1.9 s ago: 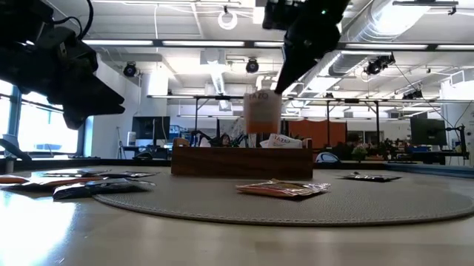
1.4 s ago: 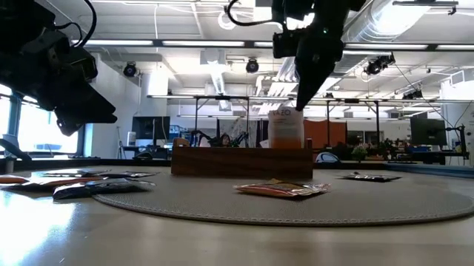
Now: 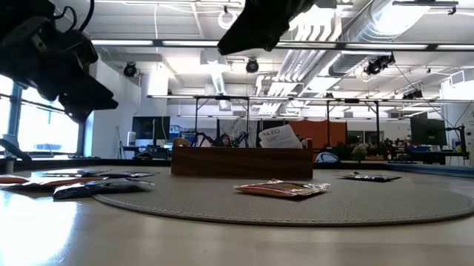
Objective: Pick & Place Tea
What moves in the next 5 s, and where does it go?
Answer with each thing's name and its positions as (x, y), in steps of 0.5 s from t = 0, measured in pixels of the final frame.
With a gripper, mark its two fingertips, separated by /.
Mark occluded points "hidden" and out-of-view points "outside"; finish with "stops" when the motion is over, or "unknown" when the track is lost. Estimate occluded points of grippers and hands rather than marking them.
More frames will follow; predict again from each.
white and orange Tazo tea bag: (6, 180) (6, 180) (6, 180) (6, 180) (6, 180) (7, 178) (31, 174) (91, 147) (158, 115) (169, 90) (136, 54)
orange and red tea bag: (56, 183) (56, 183) (56, 183) (56, 183) (56, 183) (56, 183) (62, 182) (96, 181) (137, 181) (154, 180) (154, 180)
black tea bag: (98, 189) (98, 189) (98, 189) (98, 189) (98, 189) (98, 189) (98, 189) (88, 189) (75, 190) (70, 190) (70, 190)
robot's left gripper: (118, 103)/(113, 94) (56, 128)/(56, 124) (20, 167)/(18, 167) (28, 171)/(25, 171) (26, 171)/(23, 171) (18, 180)/(16, 181) (44, 168)/(44, 168) (157, 102)/(157, 102) (177, 84)/(177, 84) (171, 51)/(171, 51) (141, 4)/(141, 4)
robot's right gripper: (221, 50)/(221, 53) (221, 100)/(220, 101) (226, 106)/(225, 106) (227, 107)/(226, 107) (227, 106)/(226, 107) (228, 107)/(227, 107) (225, 105)/(225, 106) (211, 93)/(213, 93) (218, 88)/(220, 88) (212, 103)/(214, 105) (153, 89)/(151, 97)

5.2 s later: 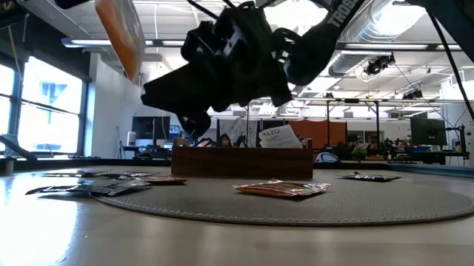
white and orange Tazo tea bag: (121, 35) (113, 6) (112, 1) (123, 1) (152, 13) (172, 8) (176, 12) (187, 22) (215, 41) (243, 60) (262, 85)
robot's right gripper: (146, 82)/(143, 92) (169, 26)/(159, 40) (160, 27)/(144, 55) outside/(136, 3) outside/(138, 2) outside outside (163, 12)/(162, 14) (180, 36)/(179, 36) (233, 67)/(233, 68) (260, 94)/(261, 95)

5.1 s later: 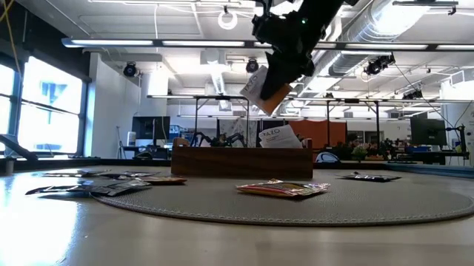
white and orange Tazo tea bag: (266, 90) (265, 115) (276, 134) (282, 145) stops
robot's left gripper: outside outside outside outside outside outside (180, 69)/(181, 65) (181, 75)/(182, 70) stops
robot's right gripper: (264, 98)/(265, 98) (262, 124)/(262, 124) (267, 139)/(269, 139) (269, 119)/(273, 118) (273, 49)/(272, 56) (283, 32)/(279, 37) (333, 87)/(323, 88) outside/(457, 126) outside/(473, 170) outside outside

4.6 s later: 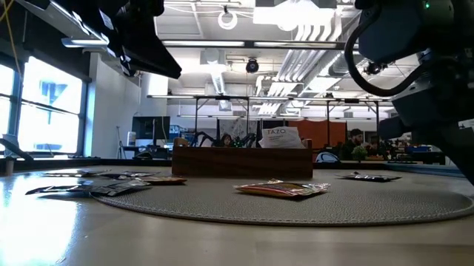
orange and red tea bag: hidden hidden (279, 128) (241, 122) (244, 132) (244, 151) stops
robot's left gripper: (181, 75)/(182, 70) (181, 75)/(182, 71) (181, 69)/(182, 64) (180, 60)/(181, 56) (179, 62)/(180, 58) (179, 62)/(180, 58) (179, 62)/(180, 58) (178, 62)/(179, 57) (180, 85)/(173, 80) (211, 161)/(204, 158) (232, 189)/(229, 188)
robot's right gripper: outside outside (277, 97)/(277, 97) (258, 110)/(258, 110) (260, 115)/(260, 115) (258, 114)/(259, 112) (261, 76)/(260, 81) (309, 98)/(314, 106) (317, 160)/(325, 165) (322, 167)/(330, 172) (311, 186)/(319, 191)

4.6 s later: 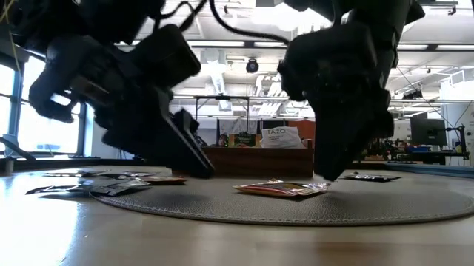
orange and red tea bag: (282, 189) (276, 187) (270, 186) (266, 180) (258, 148) (252, 117) (256, 135) (254, 152) stops
robot's left gripper: (215, 175)/(209, 173) (229, 192)/(228, 191) (240, 184)/(240, 181) (240, 184)/(240, 182) (225, 105)/(225, 105) (215, 81)/(215, 80) (210, 87)/(210, 87) (207, 90)/(207, 89) (162, 57)/(162, 57) (99, 88)/(99, 88) (103, 118)/(103, 114)
robot's right gripper: (322, 174)/(330, 179) (305, 184)/(313, 189) (292, 180)/(300, 185) (293, 181)/(294, 181) (273, 116)/(273, 116) (259, 96)/(259, 96) (266, 109)/(266, 109) (261, 107)/(261, 106) (241, 81)/(243, 80) (209, 97)/(211, 96) (203, 124)/(205, 123)

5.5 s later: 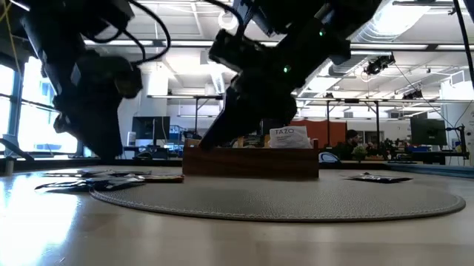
white and orange Tazo tea bag: (291, 146) (291, 146) (292, 146) (292, 146) (295, 146) (305, 146) stops
white and orange Tazo tea bag: (290, 147) (290, 147) (290, 147) (291, 147) (294, 147) (304, 148) stops
orange and red tea bag: (253, 152) hidden hidden hidden hidden hidden hidden hidden hidden hidden (267, 152)
orange and red tea bag: (254, 152) hidden hidden hidden hidden hidden hidden hidden hidden hidden (268, 152)
orange and red tea bag: (154, 178) (155, 178) (157, 178) (158, 178) (165, 178) (188, 180) (185, 180) (182, 180) (197, 165) (224, 140) (250, 115)
black tea bag: (76, 185) (76, 185) (76, 185) (76, 185) (84, 186) (107, 186) (104, 186) stops
black tea bag: (110, 183) (110, 183) (110, 183) (110, 183) (117, 184) (138, 185) (135, 185) stops
black tea bag: (378, 179) (379, 179) (380, 179) (380, 179) (383, 178) (392, 177) stops
wooden tea box: (250, 160) (251, 160) (251, 160) (251, 160) (255, 160) (266, 160) stops
round grey placemat: (278, 194) (278, 194) (278, 194) (279, 194) (287, 194) (313, 193) (311, 193) (312, 193) (313, 194) (315, 194) (317, 194)
robot's left gripper: (114, 162)/(122, 156) (123, 177)/(131, 173) (136, 171)/(144, 166) (135, 172)/(144, 166) (138, 180)/(147, 176) (154, 180)/(163, 174) (155, 179)/(164, 173) (157, 178)/(164, 173) (165, 169)/(165, 169) (211, 85)/(211, 85) (256, 95)/(256, 95)
robot's right gripper: (202, 146)/(203, 143) (197, 176)/(198, 175) (192, 171)/(192, 171) (193, 172)/(193, 172) (188, 167)/(188, 167) (199, 161)/(199, 161) (206, 182)/(206, 182) (202, 181)/(202, 181) (205, 179)/(205, 179) (323, 132)/(323, 132) (388, 124)/(388, 124)

